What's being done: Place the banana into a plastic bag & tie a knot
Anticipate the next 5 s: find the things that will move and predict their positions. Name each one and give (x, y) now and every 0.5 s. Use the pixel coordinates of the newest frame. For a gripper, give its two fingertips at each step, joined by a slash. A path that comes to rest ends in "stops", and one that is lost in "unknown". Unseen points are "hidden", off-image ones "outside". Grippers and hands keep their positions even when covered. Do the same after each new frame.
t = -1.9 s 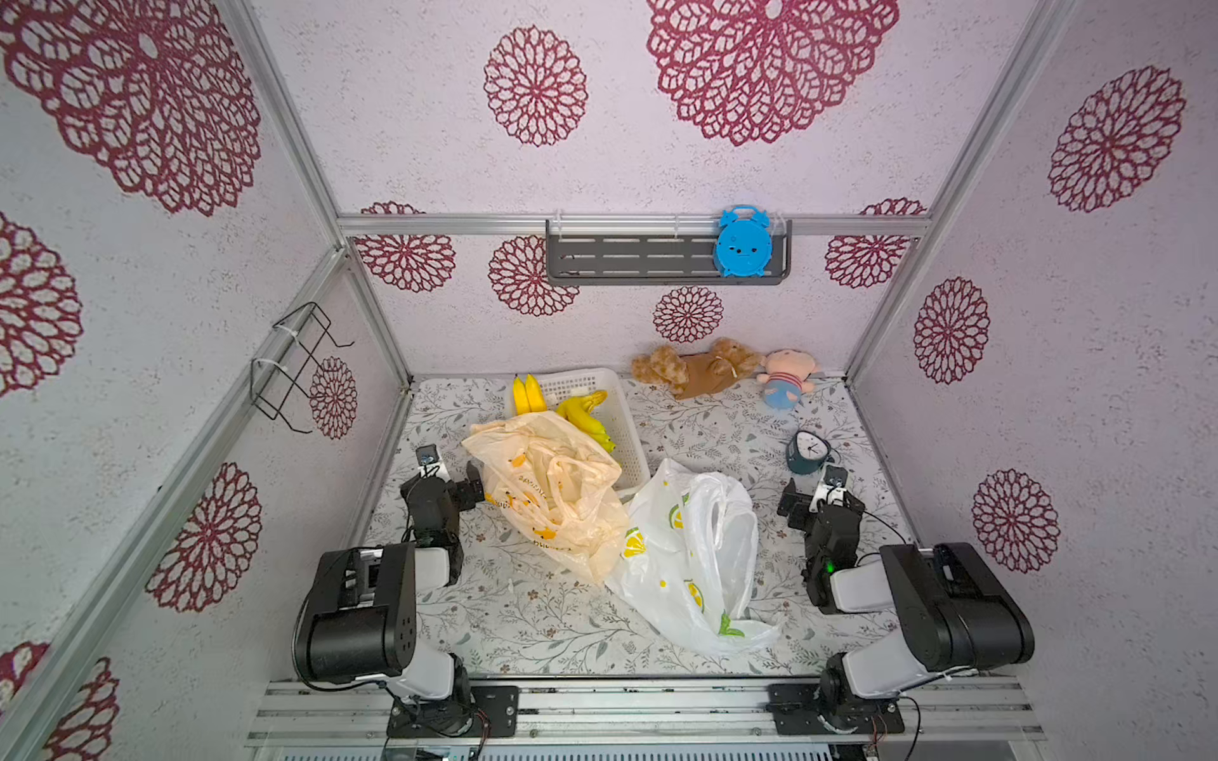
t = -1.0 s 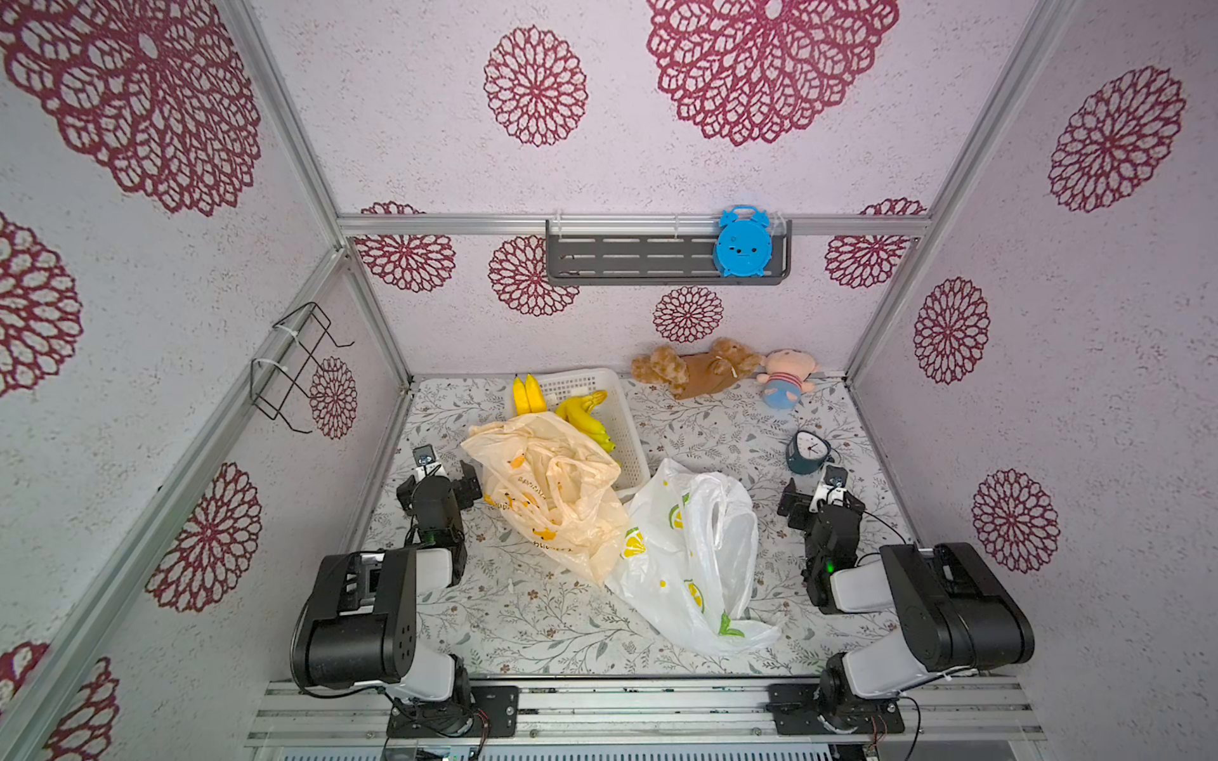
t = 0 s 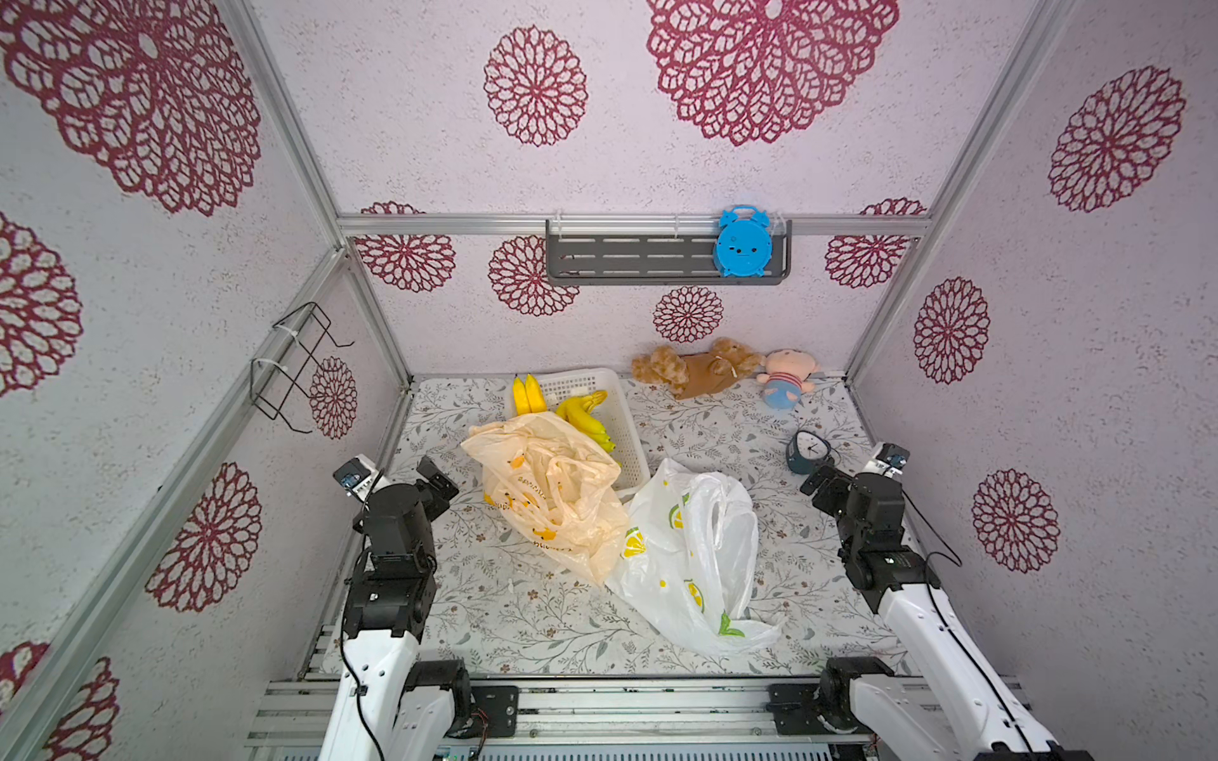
orange plastic bag: (550, 493) (550, 493) (550, 493) (502, 489) (467, 549) (453, 573) stops
bunch of yellow bananas: (580, 420) (580, 420) (580, 420) (580, 420) (580, 420) (580, 420) (580, 420) (578, 422) (591, 411) (616, 392) (714, 399)
curved yellow banana: hidden hidden hidden (582, 457) (582, 457) (582, 457) (582, 457) (579, 459) (567, 463) (552, 468) hidden
orange-yellow banana: (521, 409) (521, 409) (521, 409) (521, 409) (521, 409) (521, 409) (521, 409) (521, 409) (534, 415) (555, 426) (563, 430)
orange-yellow banana: (539, 419) (539, 419) (539, 419) (539, 419) (539, 419) (539, 419) (539, 419) (537, 417) (551, 420) (575, 426) hidden
robot's left gripper: (384, 496)/(429, 460) (444, 490)/(479, 456) (473, 459)/(501, 436) (412, 454)/(413, 453) (375, 489)/(391, 471) (380, 469)/(422, 429) (408, 479)/(450, 444) (414, 480)/(456, 445) (422, 482)/(463, 448) (441, 455)/(490, 426) (518, 436)/(575, 429)
robot's right gripper: (818, 463)/(865, 489) (791, 471)/(832, 491) (752, 484)/(792, 495) (737, 491)/(776, 499) (737, 487)/(777, 497) (720, 451)/(758, 456) (613, 437)/(637, 430) (577, 436)/(598, 429) (580, 434)/(589, 431) (605, 396)/(615, 392) (727, 433)/(738, 432)

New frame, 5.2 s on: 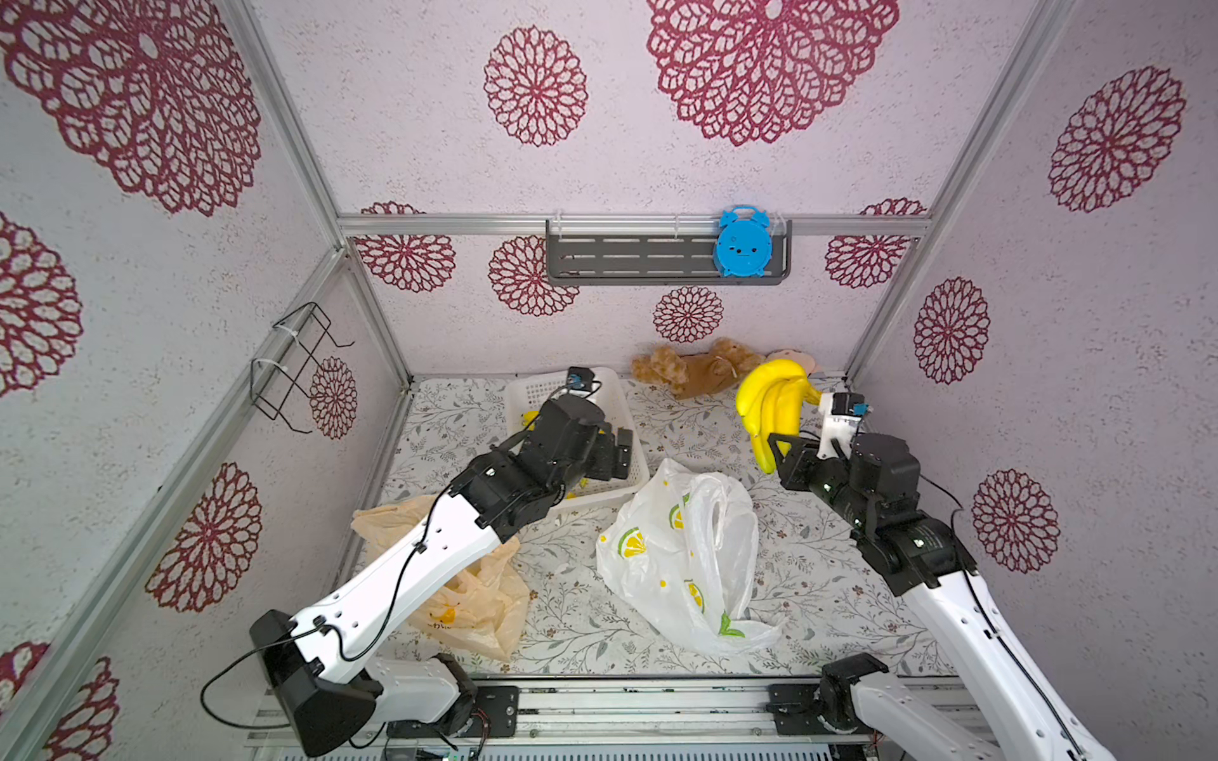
white lemon-print plastic bag: (687, 559) (687, 559) (687, 557) (714, 515) (710, 499) (702, 495) (702, 494) (709, 484) (708, 480) (702, 478) (696, 484)
bunch of yellow bananas: (773, 409) (826, 447) (828, 462) (821, 467) (818, 465) (818, 458) (815, 441) (775, 445) (752, 469) (717, 500) (705, 503)
robot's left gripper: (574, 428)/(631, 437) (675, 448)/(718, 485) (697, 480)/(718, 504) (695, 446)/(696, 447) (668, 419)/(670, 419) (654, 426)/(656, 426) (653, 429)/(655, 429) (657, 411)/(658, 410) (661, 408)/(662, 407) (670, 412)/(671, 411) (661, 432)/(662, 432)
robot's right gripper: (772, 438)/(784, 440) (819, 470)/(832, 476) (820, 484)/(832, 489) (813, 494)/(826, 499) (791, 502)/(800, 504) (816, 494)/(826, 496) (826, 459)/(837, 463) (787, 470)/(795, 472) (766, 492)/(769, 493) (724, 520)/(727, 523) (720, 509)/(725, 515)

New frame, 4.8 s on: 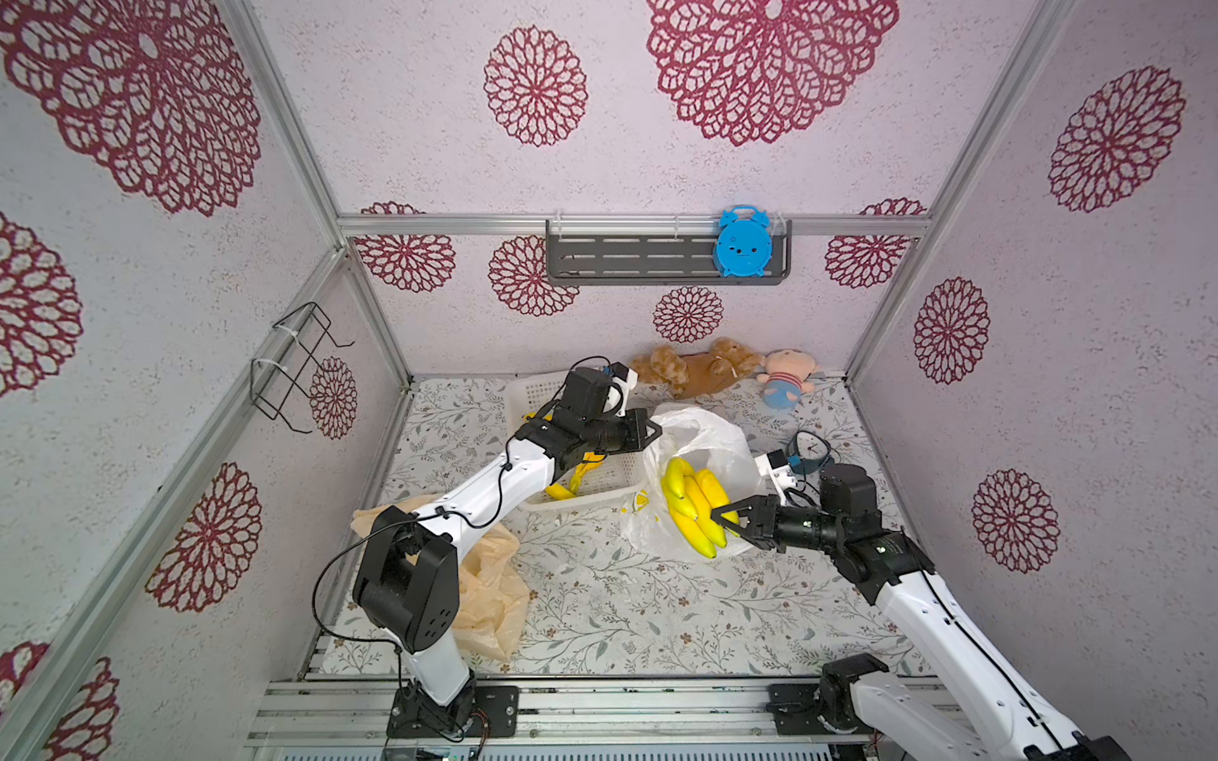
white lemon-print plastic bag: (695, 483) (697, 485) (697, 484) (695, 483) (695, 483) (698, 485) (694, 480) (694, 477) (681, 480) (667, 483) (662, 470)
bunch of yellow bananas: (695, 506) (714, 499) (705, 494) (699, 491) hidden (695, 491) hidden hidden (679, 504) (667, 506) (661, 493)
robot's left gripper: (659, 431)/(661, 431) (683, 431)/(684, 431) (680, 428)/(681, 428) (659, 423)/(660, 422) (659, 423)/(660, 423) (655, 435)/(656, 435) (595, 402)/(633, 404) (611, 368)/(645, 400) (639, 353)/(669, 393) (668, 347)/(699, 389) (661, 344)/(663, 345)
robot's right gripper: (713, 514)/(717, 518) (730, 495)/(737, 503) (717, 464)/(752, 487) (692, 479)/(713, 493) (665, 461)/(672, 475) (676, 449)/(677, 450) (691, 371)/(692, 371) (677, 398)/(677, 397) (667, 383)/(667, 382) (658, 370)/(658, 370) (672, 379)/(689, 379)

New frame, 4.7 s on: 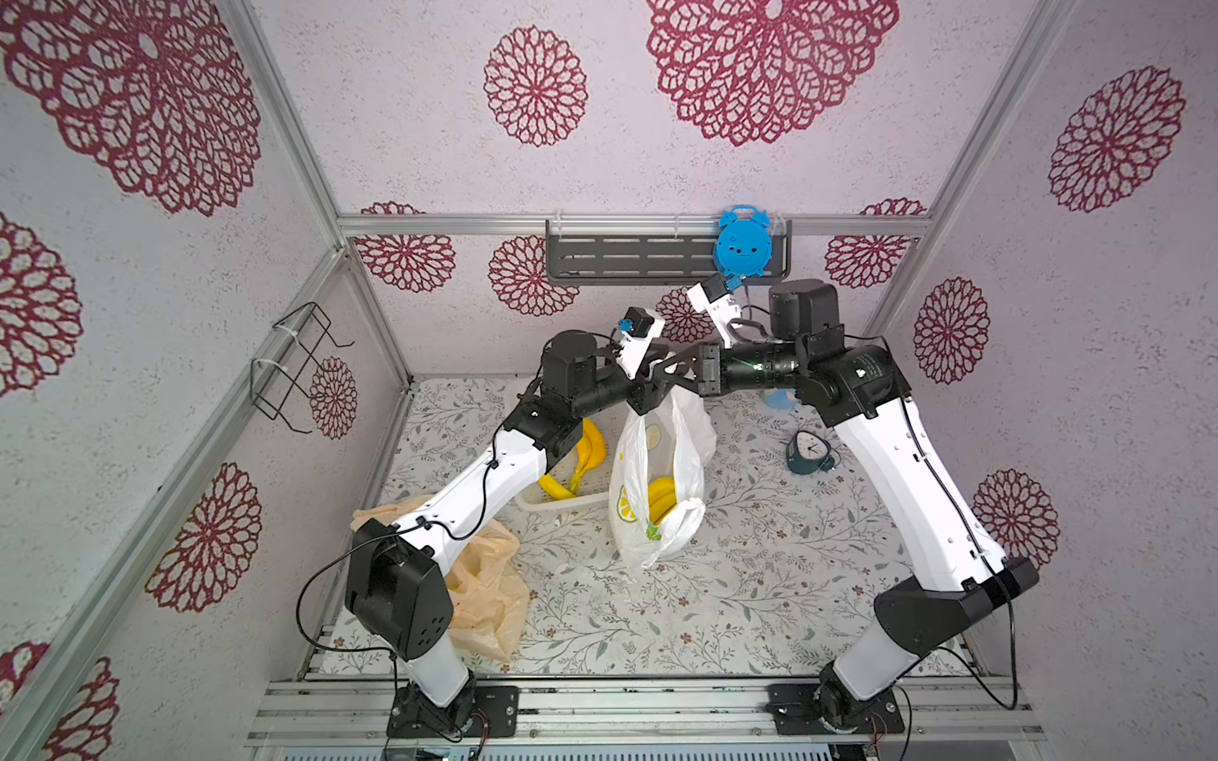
white lemon-print plastic bag: (660, 476) (662, 465) (665, 455) (682, 446) (718, 447) (675, 463) (621, 462) (651, 453) (655, 462) (655, 465) (661, 457)
bunch of yellow bananas: (658, 500) (663, 487) (668, 474) (672, 464) hidden hidden hidden hidden hidden hidden hidden
white plastic basket: (575, 439) (575, 439) (575, 439) (575, 439) (575, 439) (563, 442) (531, 447) stops
curved yellow banana: (546, 470) (546, 470) (546, 470) (546, 470) (546, 470) (533, 471) (499, 476) stops
orange-yellow banana: (573, 439) (573, 439) (573, 439) (573, 439) (573, 439) (562, 443) (533, 453) stops
orange-yellow banana: (592, 438) (592, 438) (592, 438) (592, 438) (592, 438) (581, 441) (550, 449) stops
robot's left gripper: (668, 349)/(686, 366) (641, 338)/(642, 338) (609, 339)/(611, 339) (622, 338)/(623, 337) (656, 358)/(657, 358) (578, 401)/(579, 400) (519, 405)/(521, 405) (555, 405)/(557, 405) (571, 410)/(573, 409) stops
robot's right gripper: (657, 370)/(657, 370) (698, 417)/(735, 412) (706, 439)/(742, 426) (732, 418)/(733, 418) (777, 393)/(779, 393) (725, 400)/(726, 400) (678, 394)/(679, 394) (709, 377)/(709, 377) (715, 407)/(748, 385) (705, 365)/(740, 345) (690, 363)/(699, 358)

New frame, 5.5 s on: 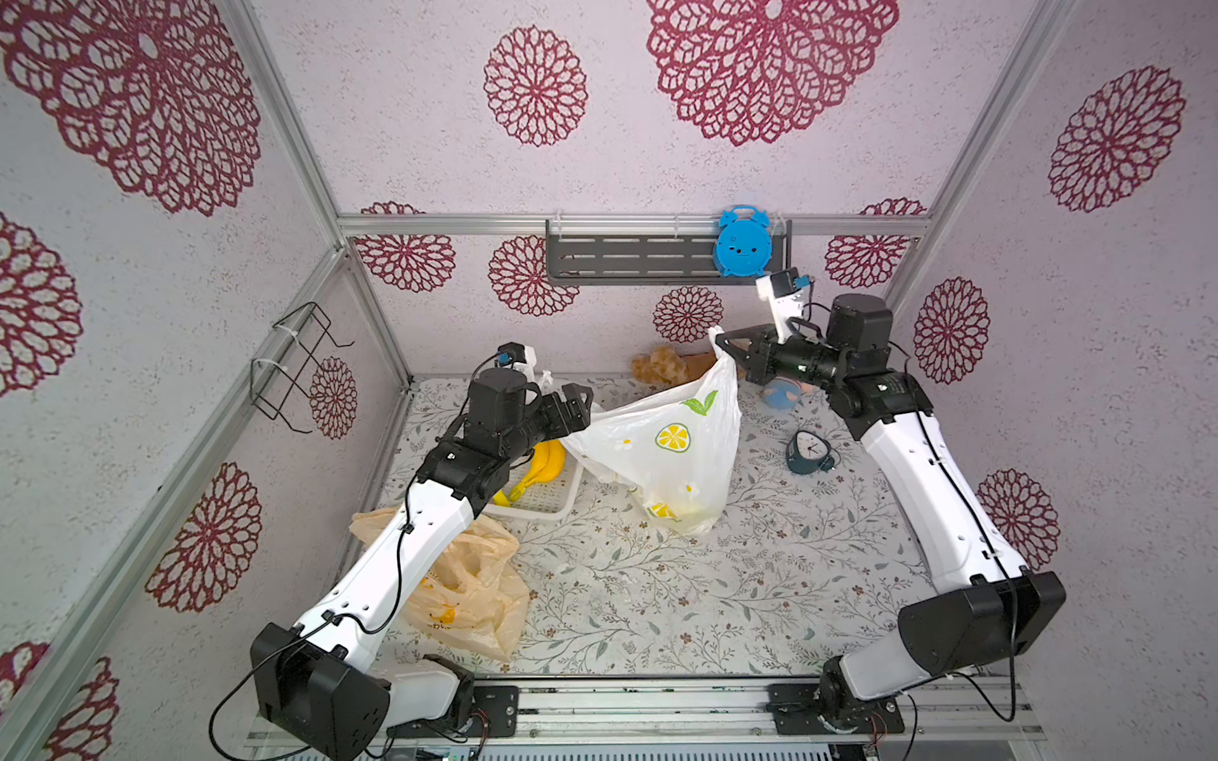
white lemon-print plastic bag: (672, 441) (715, 411) (722, 407) (714, 428) (700, 467) (690, 499) stops
robot's left gripper: (545, 404)/(590, 392) (548, 408)/(586, 414) (553, 368)/(582, 383) (565, 363)/(588, 384) (577, 382)/(592, 405) (580, 399)/(590, 420) (564, 398)/(583, 419) (563, 435)/(597, 458) (596, 451)/(633, 476) (618, 444)/(650, 465) (619, 449)/(654, 473)
robot's right gripper: (719, 337)/(720, 337) (741, 324)/(741, 324) (746, 331)/(746, 331) (756, 350)/(757, 350) (746, 365)/(746, 365) stops

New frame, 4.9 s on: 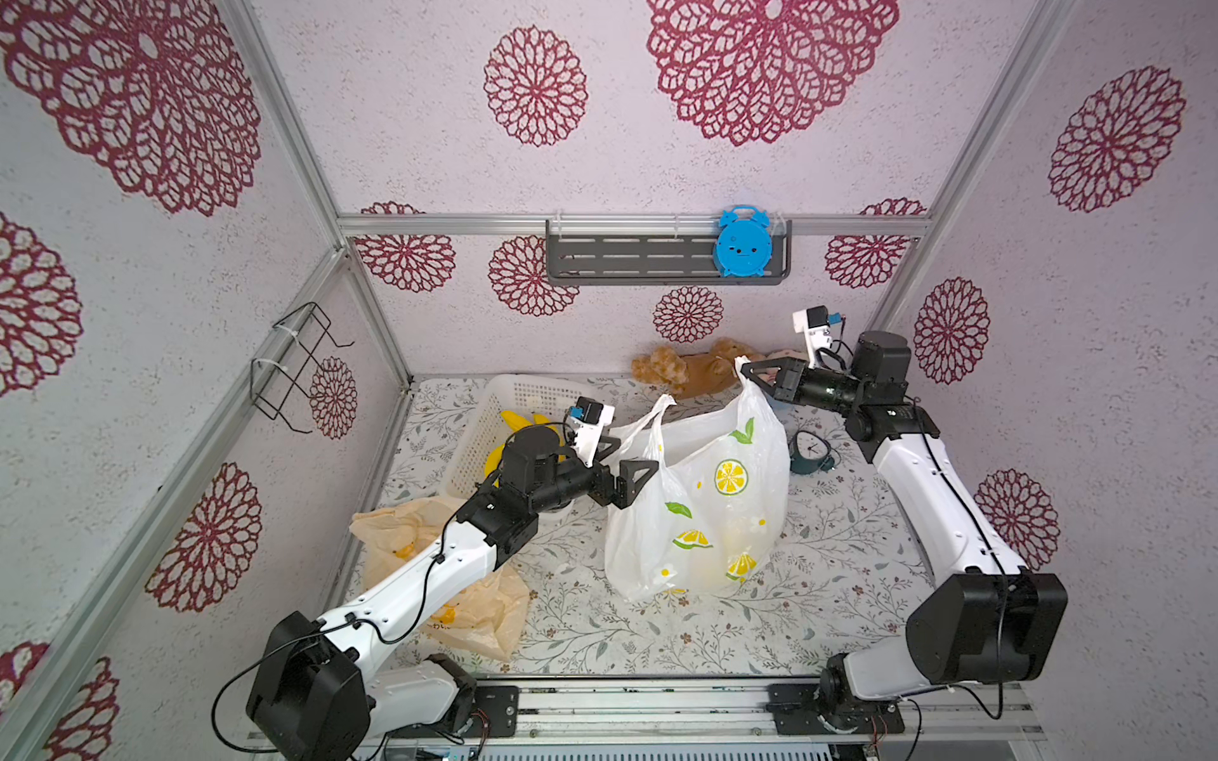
white lemon-print plastic bag: (698, 498) (698, 503) (697, 504) (697, 504) (698, 501) (682, 504) (664, 508) (658, 513) stops
robot's left gripper: (621, 444)/(657, 467) (625, 455)/(656, 482) (623, 438)/(656, 470) (619, 434)/(656, 465) (645, 445)/(652, 451) (630, 409)/(631, 409) (628, 450)/(629, 451) (659, 457)/(660, 458) (667, 466)/(668, 468) stops
robot's right gripper: (744, 367)/(744, 367) (744, 369)/(744, 369) (744, 369)/(744, 369) (743, 369)/(744, 369) (743, 370)/(744, 370) (735, 381)/(735, 381) (671, 440)/(671, 439) (671, 442)/(671, 441) (664, 437)/(665, 436) (652, 445)/(652, 444) (647, 447)/(647, 446)

